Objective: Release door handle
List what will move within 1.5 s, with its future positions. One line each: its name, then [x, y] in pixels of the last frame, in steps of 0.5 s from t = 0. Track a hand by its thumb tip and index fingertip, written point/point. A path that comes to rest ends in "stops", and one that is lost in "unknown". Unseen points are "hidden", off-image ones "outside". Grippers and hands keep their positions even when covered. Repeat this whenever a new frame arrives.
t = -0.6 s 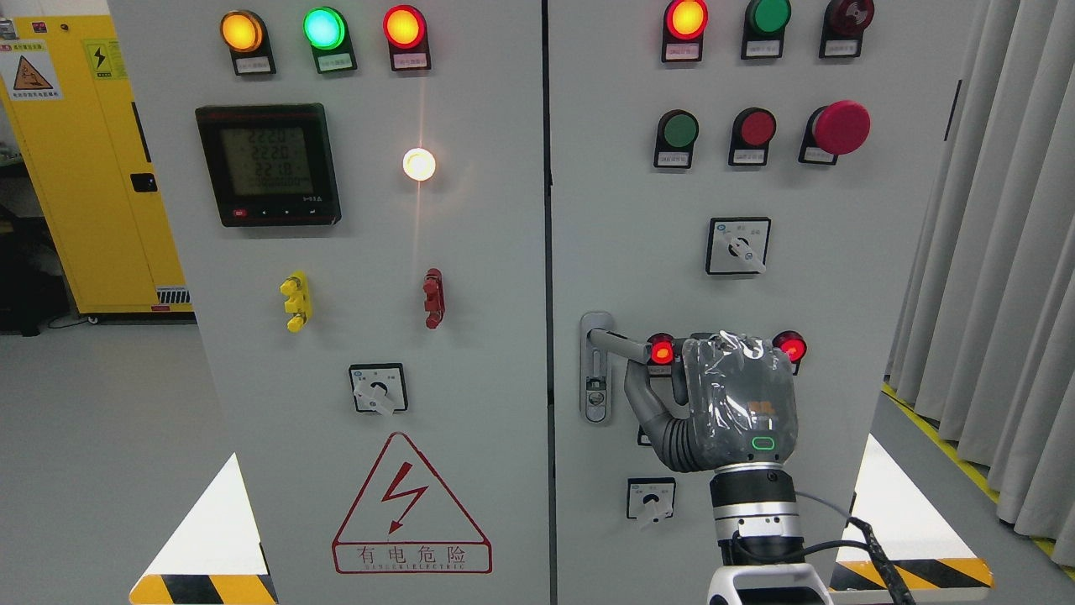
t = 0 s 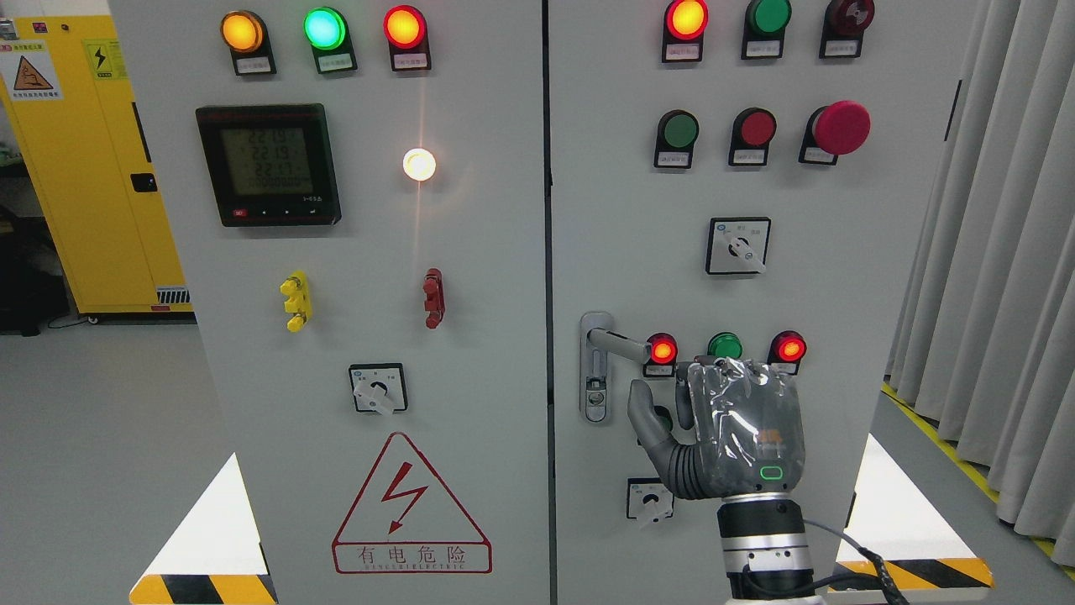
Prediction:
grey five-fingered robot hand: [638, 385]/[685, 422] [665, 422]/[704, 437] [704, 426]/[732, 383] [730, 424]/[774, 339]

